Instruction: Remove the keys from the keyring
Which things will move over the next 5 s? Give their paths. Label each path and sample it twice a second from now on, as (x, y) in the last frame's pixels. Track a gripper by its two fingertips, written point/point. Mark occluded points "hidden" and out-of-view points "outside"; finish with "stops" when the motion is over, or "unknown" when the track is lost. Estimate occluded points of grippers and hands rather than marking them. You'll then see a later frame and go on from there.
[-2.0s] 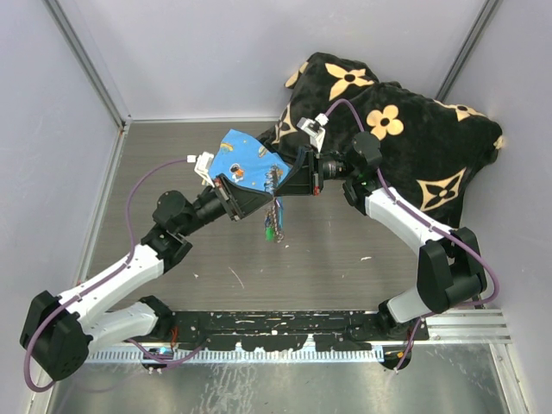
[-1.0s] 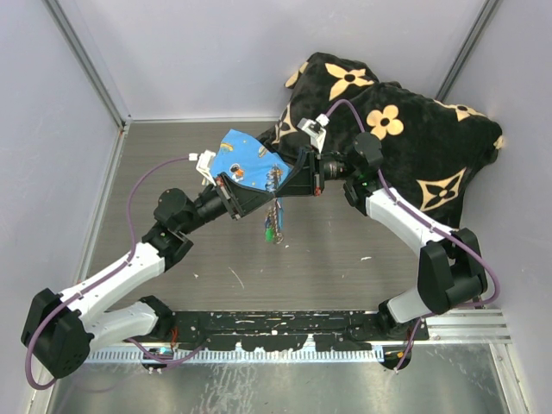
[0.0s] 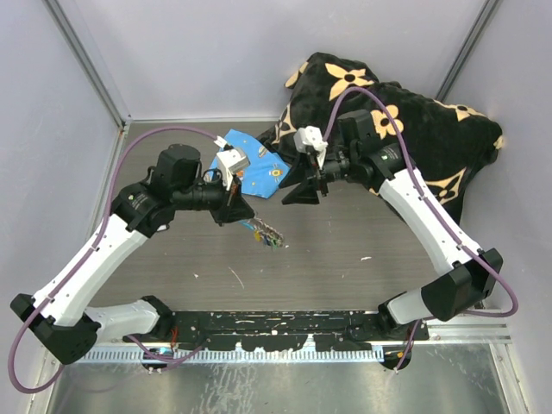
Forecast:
robot's left gripper: (254, 213)/(255, 214) (257, 217)/(257, 218) (260, 217)/(260, 218) (261, 218)/(261, 219) (260, 217)/(261, 218) (250, 217)/(257, 225) (259, 214)/(262, 218) stops
robot's right gripper: (282, 201)/(279, 187) (266, 216)/(262, 203) (263, 220)/(260, 213) (261, 220)/(259, 217) (261, 218)/(261, 218) stops

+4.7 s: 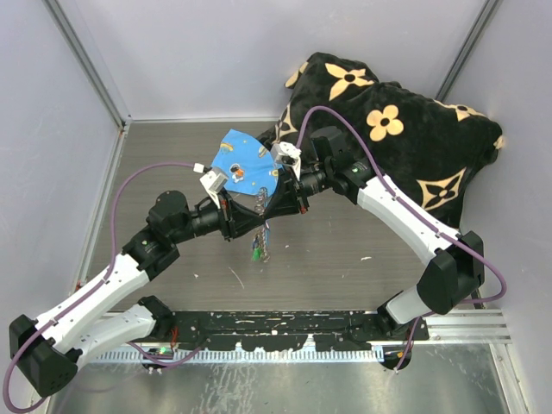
robot's left gripper: (262, 216)/(264, 219) (262, 217)/(263, 218) (262, 218)/(262, 219) (261, 213)/(261, 213) (262, 207)/(262, 207) (261, 206)/(262, 206) (261, 209)/(261, 209) (262, 213)/(263, 213) (262, 217)/(262, 218) (262, 224)/(262, 225) (261, 226)/(261, 227)
robot's right gripper: (263, 216)/(263, 216) (264, 217)/(263, 215) (277, 215)/(273, 204) (277, 230)/(273, 213) (267, 226)/(266, 209) (267, 215)/(267, 210) (272, 206)/(272, 206) (273, 210)/(273, 209) (275, 213)/(275, 212) (275, 219)/(275, 218) (276, 223)/(276, 222)

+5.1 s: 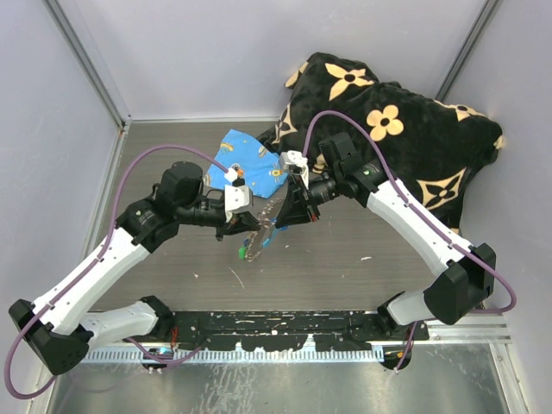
large keyring with colored tags: (263, 229) (262, 231) (262, 231) (264, 229) (265, 234) (265, 240) (266, 243) (269, 247) (271, 252) (272, 245) (273, 238)
robot's left gripper: (260, 227)/(260, 228) (260, 228)/(260, 229) (260, 228)/(260, 230) (260, 230)/(260, 232) (262, 228)/(262, 230) (263, 236)/(263, 237) (263, 240)/(263, 241) (266, 242)/(266, 243) (267, 245)/(267, 247) (271, 237)/(271, 238) (271, 230)/(271, 231)
robot's right gripper: (276, 223)/(276, 223) (275, 225)/(275, 224) (276, 223)/(276, 223) (272, 224)/(272, 224) (276, 219)/(276, 218) (274, 219)/(274, 216) (277, 223)/(277, 223) (278, 228)/(278, 227) (281, 230)/(278, 219) (282, 235)/(277, 225) (284, 227)/(281, 217)

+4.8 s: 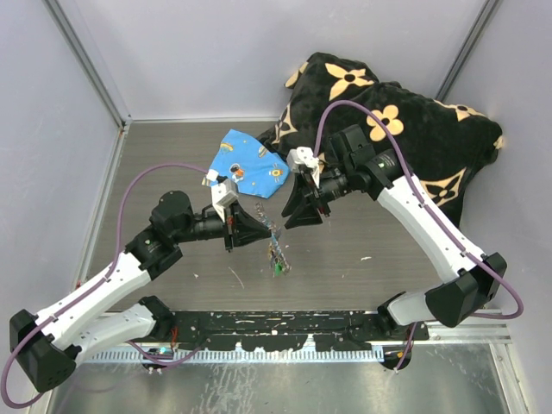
large keyring with colored tags: (273, 240) (273, 235) (273, 231) (274, 230) (275, 232) (278, 231) (282, 228) stops
robot's left gripper: (271, 232)/(271, 233) (271, 227)/(271, 228) (271, 222)/(272, 223) (272, 221)/(272, 222) (273, 221)/(274, 222) (262, 214)/(269, 227) (266, 225)/(271, 240) (277, 219)/(281, 229) (280, 217)/(284, 226) stops

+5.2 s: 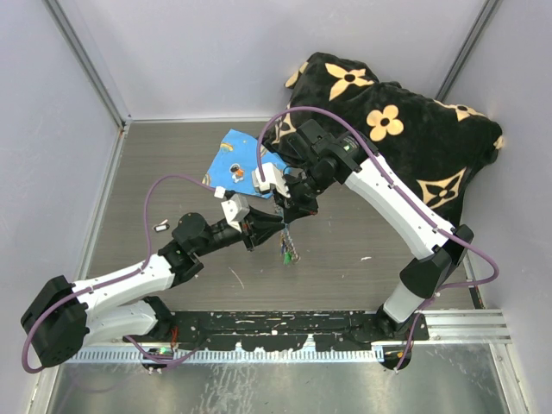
large keyring with colored tags: (284, 229) (286, 228) (282, 230) (281, 224) (280, 222) (281, 222) (282, 223) (282, 223) (283, 222) (285, 219) (287, 217)
robot's left gripper: (283, 219)/(285, 224) (283, 221)/(284, 222) (279, 220)/(280, 221) (278, 214)/(278, 215) (279, 214)/(279, 215) (279, 214)/(279, 215) (279, 213)/(279, 214) (279, 214)/(279, 215) (279, 214)/(279, 215) (279, 214)/(280, 215) (259, 210)/(266, 224)
robot's right gripper: (285, 221)/(285, 221) (285, 222)/(285, 220) (294, 208)/(291, 197) (293, 216)/(289, 205) (286, 214)/(283, 207) (282, 213)/(281, 209) (284, 213)/(282, 205) (284, 212)/(282, 207) (283, 217)/(281, 214) (282, 216)/(282, 216) (288, 209)/(288, 209)

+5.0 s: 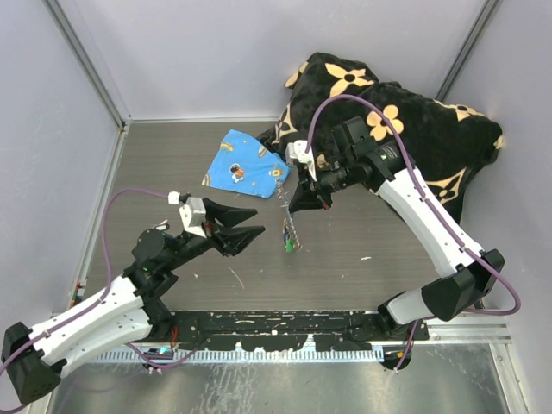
large keyring with colored tags: (287, 216) (295, 224) (296, 228) (293, 230) (287, 230) (288, 230) (289, 230) (289, 232) (287, 233) (286, 232) (283, 235)
robot's left gripper: (257, 211)/(264, 226) (273, 222)/(278, 239) (285, 219)/(288, 230) (285, 218)/(288, 228) (285, 217)/(288, 225) (286, 218)/(288, 224) (287, 221)/(288, 223) (288, 220)/(289, 224) (288, 220)/(290, 225) (288, 221)/(288, 222) (285, 219)/(286, 220)
robot's right gripper: (289, 209)/(289, 209) (292, 219)/(292, 219) (293, 219)/(293, 219) (292, 220)/(292, 220) (290, 221)/(290, 221) (290, 222)/(290, 222) (290, 222)/(290, 222) (291, 223)/(291, 223) (291, 224)/(291, 224) (292, 224)/(291, 221) (296, 214)/(292, 200)

